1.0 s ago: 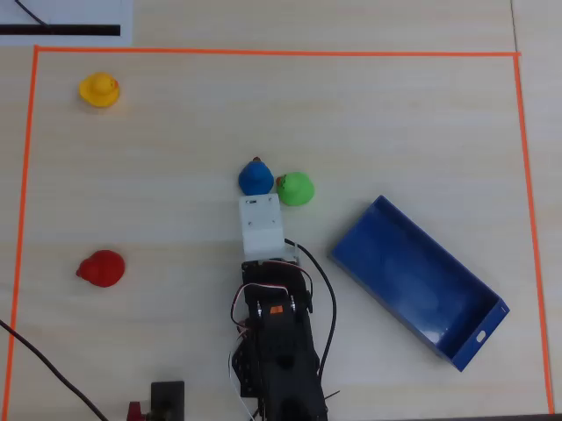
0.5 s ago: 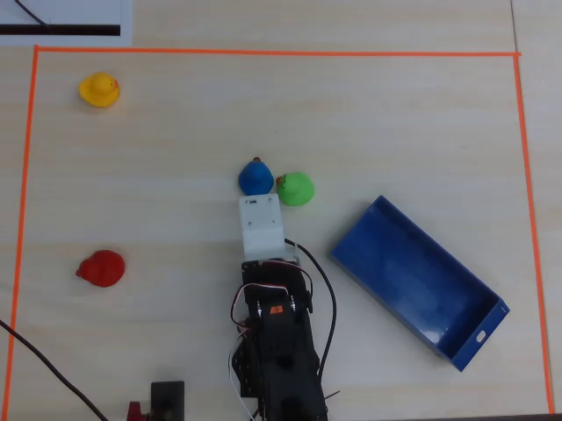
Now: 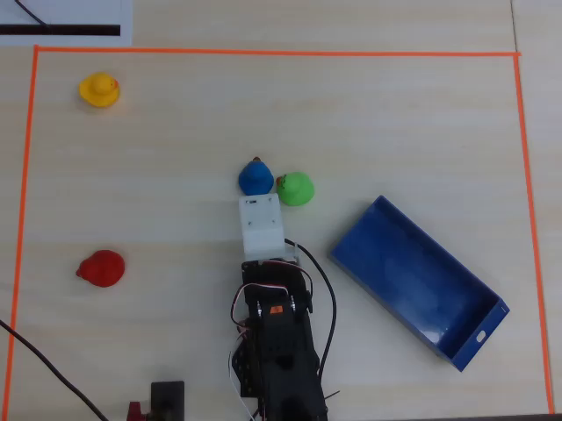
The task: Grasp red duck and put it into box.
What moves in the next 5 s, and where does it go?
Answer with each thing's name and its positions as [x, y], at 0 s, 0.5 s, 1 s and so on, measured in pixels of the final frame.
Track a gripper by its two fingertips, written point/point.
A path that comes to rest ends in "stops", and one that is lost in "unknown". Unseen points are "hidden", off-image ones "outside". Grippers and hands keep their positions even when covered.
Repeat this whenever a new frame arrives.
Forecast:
gripper: [268, 262]/[262, 262] [268, 262]/[262, 262] [268, 262]/[262, 262] [268, 262]/[262, 262] [266, 255]/[260, 256] [185, 251]/[164, 259] [123, 278]/[99, 290] [101, 274]/[76, 286] [104, 267]/[77, 278] [110, 262]/[82, 272] [106, 261]/[84, 269]

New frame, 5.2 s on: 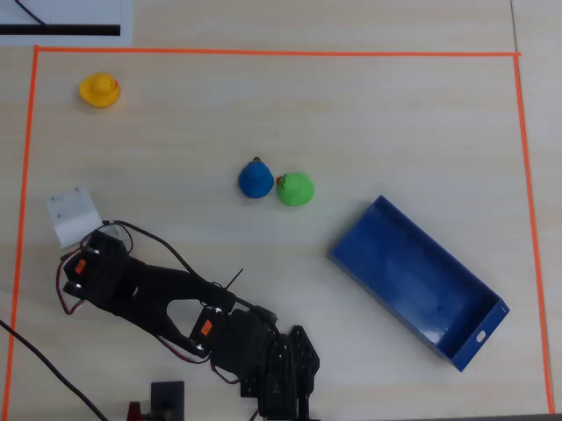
red rubber duck: hidden [145, 171] [293, 163] hidden hidden hidden hidden [409, 269] stops
gripper: [107, 263]/[98, 266] [112, 234]/[104, 237] [283, 116]/[276, 115] [437, 243]/[432, 237] [417, 267]/[413, 261] [428, 258]/[415, 239] [307, 193]/[307, 193] [273, 254]/[273, 254] [277, 263]/[277, 263] stops

